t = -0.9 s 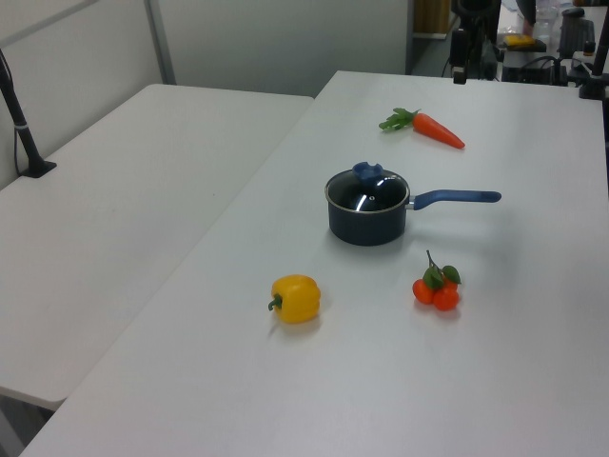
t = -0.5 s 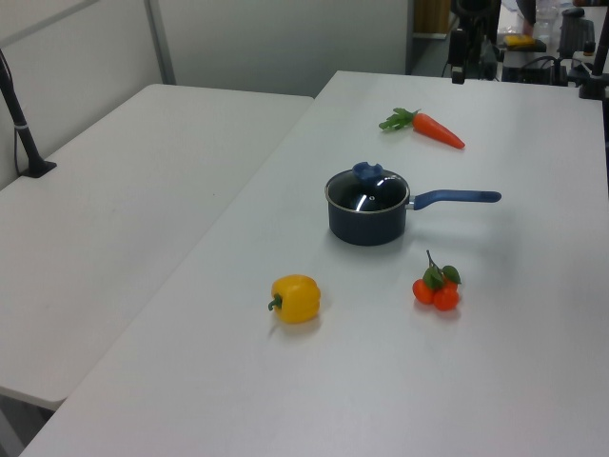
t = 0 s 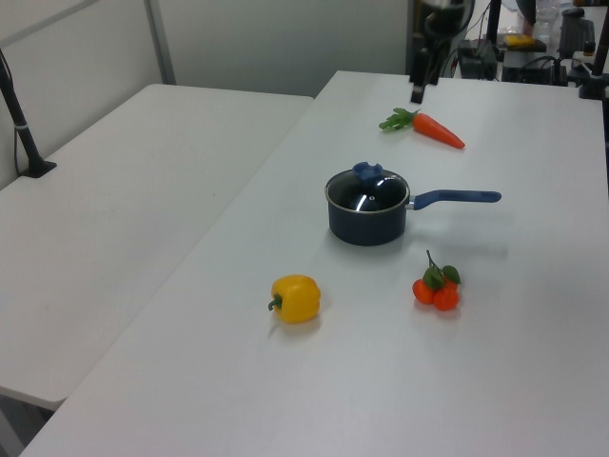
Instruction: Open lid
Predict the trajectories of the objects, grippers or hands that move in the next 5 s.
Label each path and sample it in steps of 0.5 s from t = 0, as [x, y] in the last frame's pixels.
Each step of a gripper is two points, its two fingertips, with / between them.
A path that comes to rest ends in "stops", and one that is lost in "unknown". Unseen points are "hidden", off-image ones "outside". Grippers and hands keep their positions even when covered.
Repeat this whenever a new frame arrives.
glass lid with blue knob: [367, 189] [367, 189] [367, 189] [367, 189] [367, 189] [367, 189] [367, 188] [367, 187] [366, 185] [382, 153] [424, 130]
gripper: [434, 83]/[419, 100] [394, 128]/[381, 146] [380, 156]/[369, 178] [379, 160]/[369, 180] [379, 161]/[368, 180] [377, 162]/[366, 181] [376, 167]/[365, 183] [373, 163]/[363, 180] [371, 164]/[362, 178] [384, 135]/[374, 148] [431, 105]/[421, 117]

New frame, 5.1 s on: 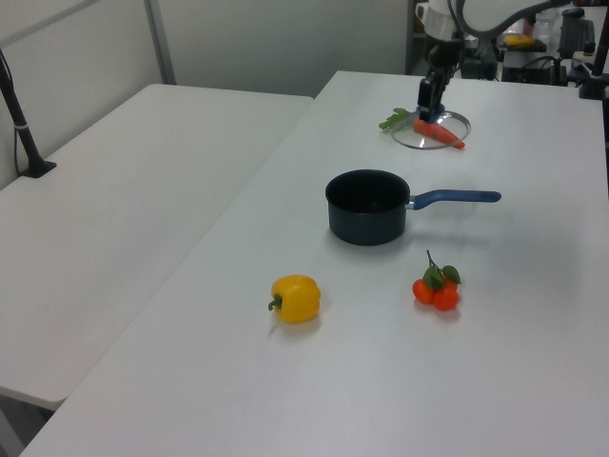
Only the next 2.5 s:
glass lid with blue knob: [430, 127] [438, 162] [441, 175] stops
gripper: [435, 107]/[425, 119] [442, 143]/[434, 154] [444, 157]/[436, 169] [447, 150]/[435, 169] [440, 117]/[427, 135] [462, 85]/[452, 107]

